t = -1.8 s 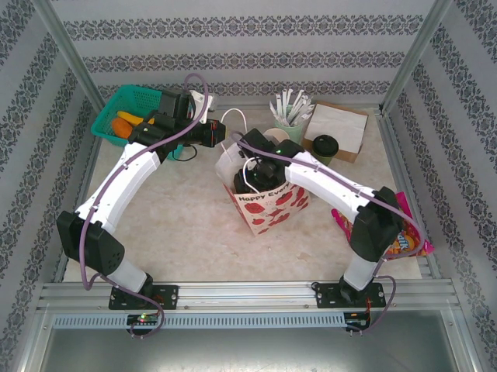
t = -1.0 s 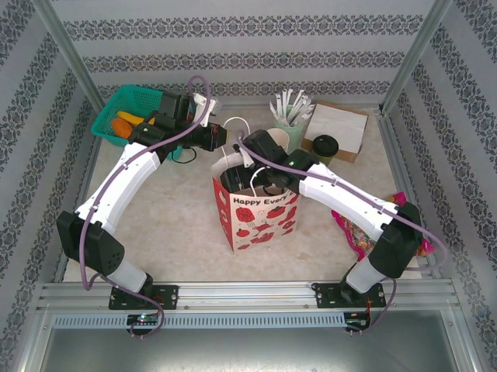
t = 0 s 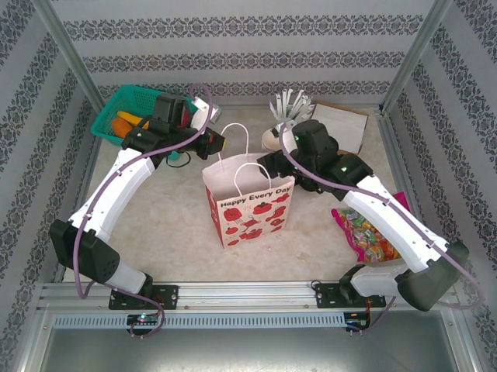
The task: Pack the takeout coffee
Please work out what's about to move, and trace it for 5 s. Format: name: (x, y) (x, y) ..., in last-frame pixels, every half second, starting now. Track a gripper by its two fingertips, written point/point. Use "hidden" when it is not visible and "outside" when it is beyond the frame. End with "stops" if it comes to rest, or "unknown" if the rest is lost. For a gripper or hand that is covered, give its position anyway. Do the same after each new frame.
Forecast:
red and white paper bag: (248, 197) (248, 198) (244, 193) (240, 188) (236, 183) (232, 172) (229, 166) (229, 172) stops
brown cardboard cup carrier: hidden hidden hidden hidden (239, 195) (233, 185) (228, 180) stops
robot's left gripper: (226, 141)/(226, 141) (230, 144)/(230, 144) (231, 144)/(231, 144) (232, 140)/(232, 141) (206, 125)/(226, 134) (142, 118)/(175, 112) (131, 147)/(161, 134) (151, 178)/(177, 164) (178, 202)/(202, 190) (177, 205)/(201, 193) (178, 194)/(201, 182)
robot's right gripper: (262, 160)/(284, 150) (260, 160)/(272, 144) (249, 160)/(253, 146) (250, 159)/(250, 157) (254, 156)/(254, 155) (257, 153)/(258, 153) (249, 155)/(250, 155) (233, 163)/(262, 163) (236, 167)/(264, 164) (231, 172)/(256, 171) (247, 167)/(273, 167)

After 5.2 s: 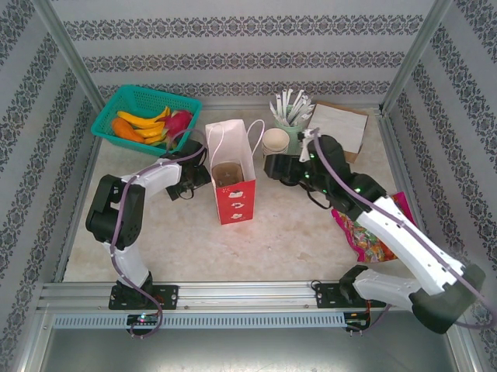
green coffee cup with black lid: hidden hidden hidden (324, 150) (324, 150) (324, 150) (324, 151) (327, 156) (325, 173) (308, 195) (292, 210)
robot's left gripper: (179, 193)/(202, 181) (173, 190)/(197, 177) (163, 184)/(187, 169) (161, 181)/(185, 167) (159, 181)/(184, 166) (159, 181)/(184, 166) (160, 181)/(184, 166) (160, 181)/(184, 167) (159, 168)/(184, 154) (164, 157)/(189, 144) (166, 156)/(191, 143)
robot's right gripper: (269, 160)/(296, 161) (317, 160)/(344, 168) (324, 150)/(350, 158) (317, 145)/(342, 152) (316, 145)/(341, 151) (314, 145)/(340, 151) (313, 147)/(338, 153) (316, 149)/(338, 153) (318, 166)/(341, 171) (299, 196)/(322, 199) (281, 207)/(304, 207)

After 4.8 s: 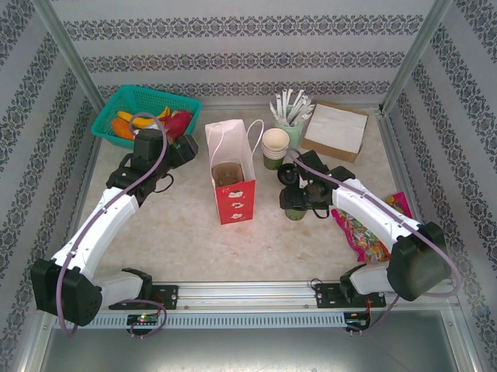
green coffee cup with black lid: (296, 205) (287, 216) (290, 218) (291, 219) (291, 219) (291, 219) (291, 219) (293, 219) (297, 215) (300, 213) (302, 213)
robot's left gripper: (166, 156)/(191, 143) (166, 156)/(191, 143) (166, 154)/(191, 143) (164, 154)/(190, 143) (162, 153)/(188, 142) (161, 153)/(187, 142) (161, 153)/(187, 142) (160, 153)/(186, 141) (169, 117)/(196, 115) (199, 106)/(216, 117) (216, 116)/(226, 128)
robot's right gripper: (287, 203)/(310, 203) (277, 215)/(301, 214) (278, 219)/(305, 217) (279, 218)/(308, 216) (279, 218)/(307, 217) (278, 218)/(307, 217) (278, 218)/(307, 217) (282, 218)/(306, 217) (287, 216)/(311, 213) stops

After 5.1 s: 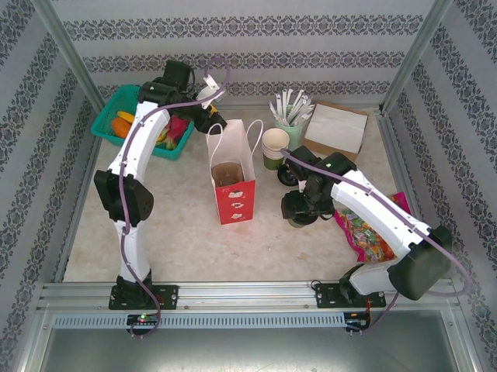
red and white paper bag: (231, 171) (234, 168) (236, 174) (237, 184) (238, 189) (238, 191) (237, 194) (235, 197) (234, 200) stops
brown cardboard cup carrier: (230, 181) (231, 180) (231, 184) (233, 196) (235, 203) (236, 205) (235, 206) (235, 209) stops
green coffee cup with black lid: (302, 213) (306, 209) (303, 202) (288, 192) (267, 184) (253, 181) (250, 183) (250, 187) (250, 191) (248, 194) (247, 198)
robot's left gripper: (218, 116)/(226, 127) (221, 124)/(221, 125) (218, 134)/(218, 134) (216, 149)/(217, 149) (215, 151)/(215, 151) (212, 151)/(221, 151) (214, 149)/(224, 151) (211, 163)/(220, 169) (206, 167)/(216, 174) (193, 161)/(208, 167) (200, 166)/(205, 168)
robot's right gripper: (291, 215)/(316, 213) (295, 212)/(321, 209) (294, 206)/(321, 202) (286, 198)/(312, 193) (260, 185)/(286, 178) (242, 186)/(268, 179) (238, 186)/(263, 180) (240, 191)/(265, 184) (242, 197)/(264, 183) (241, 204)/(260, 187) (240, 210)/(256, 192)

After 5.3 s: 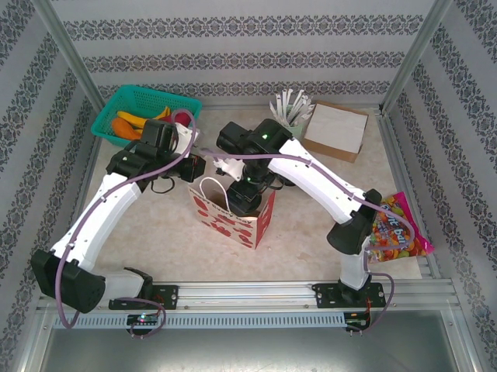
robot's right gripper: (239, 210)/(255, 192) (240, 211)/(257, 194) (237, 215)/(256, 199) (243, 213)/(262, 198) (238, 217)/(256, 203) (244, 219)/(262, 204) stops

